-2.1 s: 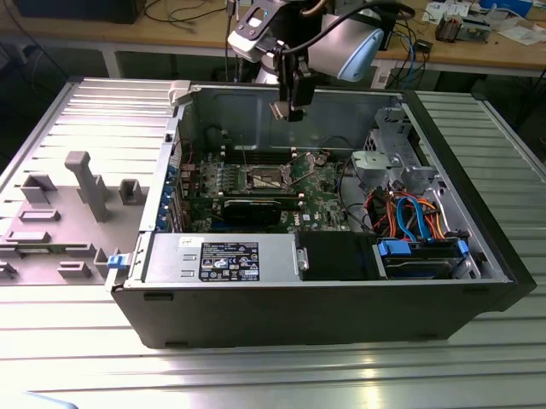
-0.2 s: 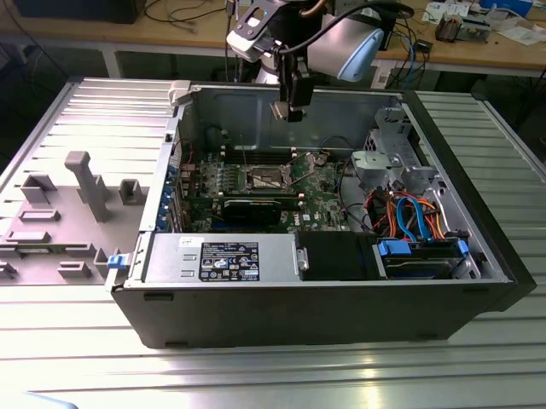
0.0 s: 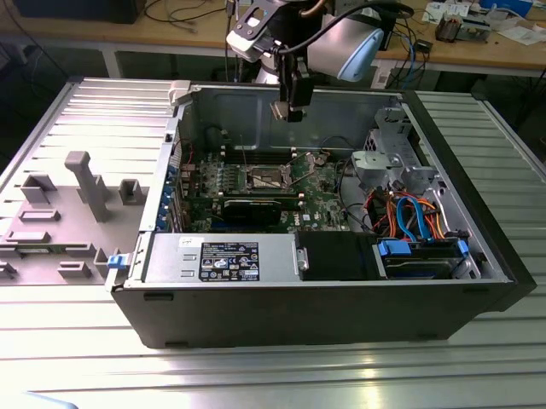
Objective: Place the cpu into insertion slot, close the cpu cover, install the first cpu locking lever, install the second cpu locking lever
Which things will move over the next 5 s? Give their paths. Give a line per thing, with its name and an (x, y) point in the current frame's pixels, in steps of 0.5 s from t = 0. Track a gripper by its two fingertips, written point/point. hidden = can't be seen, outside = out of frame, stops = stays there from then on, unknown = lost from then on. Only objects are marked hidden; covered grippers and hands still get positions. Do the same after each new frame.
square CPU chip: (288, 110) (288, 112) (288, 112) (288, 114) (287, 117) (287, 120) (287, 121) (287, 122) (287, 122) stops
gripper: (292, 120)/(286, 104) (292, 122)/(287, 105) (291, 122)/(287, 106) (291, 122)/(287, 106) (291, 124)/(286, 107) (290, 128)/(286, 112) (289, 131)/(286, 115) stops

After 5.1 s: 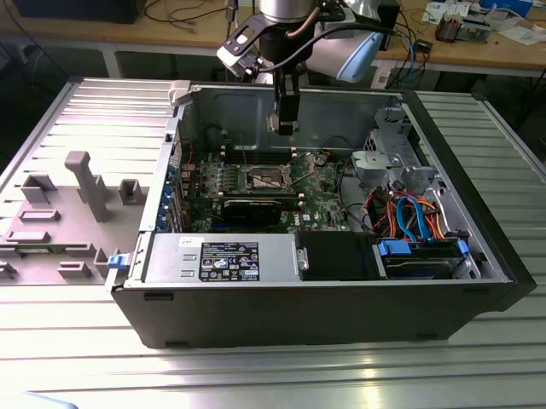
square CPU chip: (282, 124) (280, 127) (280, 128) (280, 128) (280, 128) (279, 129) (279, 130) (279, 131) (278, 132) (277, 134) (276, 136)
gripper: (284, 133)/(282, 117) (282, 136)/(280, 120) (281, 137)/(279, 121) (281, 137)/(279, 121) (281, 137)/(279, 121) (281, 137)/(279, 121) (281, 138)/(279, 122) (281, 138)/(279, 122) (280, 140)/(279, 124) (278, 143)/(276, 127) (276, 146)/(274, 130)

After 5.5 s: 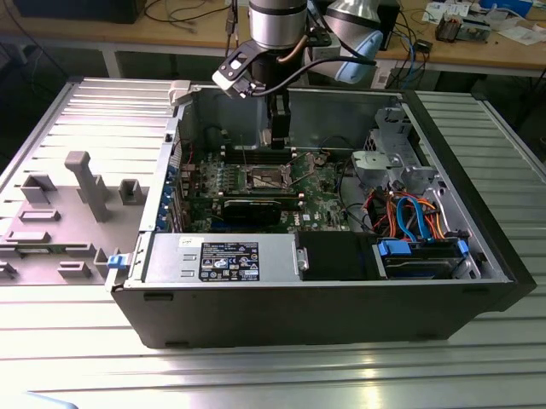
square CPU chip: (275, 138) (275, 138) (275, 140) (275, 142) (274, 146) (273, 150) (272, 153) (272, 157) (271, 160) stops
gripper: (276, 147)/(274, 131) (276, 147)/(274, 131) (276, 148)/(274, 132) (276, 151)/(273, 135) (275, 154)/(273, 138) (274, 158)/(272, 142) (274, 161)/(272, 145) (273, 165)/(271, 149) (273, 167)/(271, 151) stops

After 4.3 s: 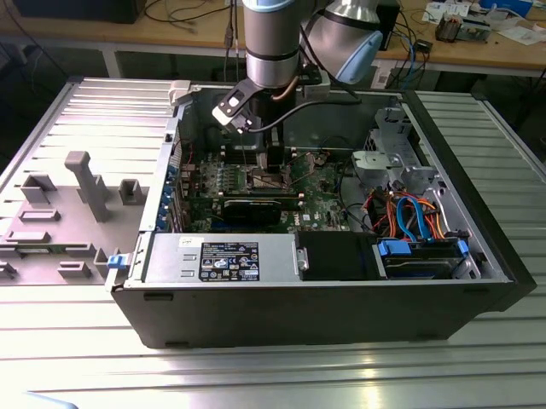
square CPU chip: (270, 162) (270, 162) (270, 162) (270, 163) (270, 164) (269, 167) (268, 169) (268, 171) stops
gripper: (272, 170)/(270, 154) (272, 171)/(270, 155) (272, 171)/(270, 155) (272, 171)/(270, 155) (272, 173)/(270, 157) (270, 176)/(269, 160) (270, 179)/(268, 163) (268, 181)/(266, 164) stops

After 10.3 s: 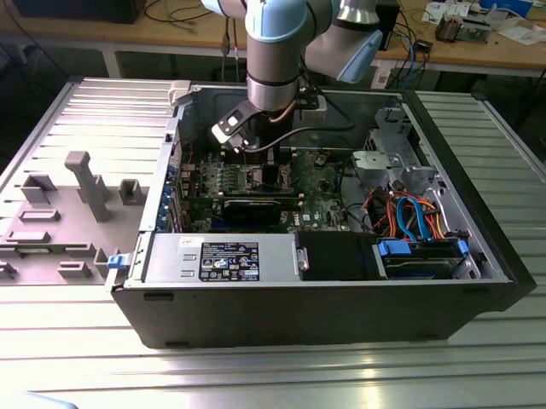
gripper: (267, 187)/(267, 169) (268, 186)/(268, 171) (268, 187)/(268, 169) (268, 186)/(268, 167) (268, 184)/(268, 165) (268, 176)/(268, 169) (268, 173)/(268, 172) stops

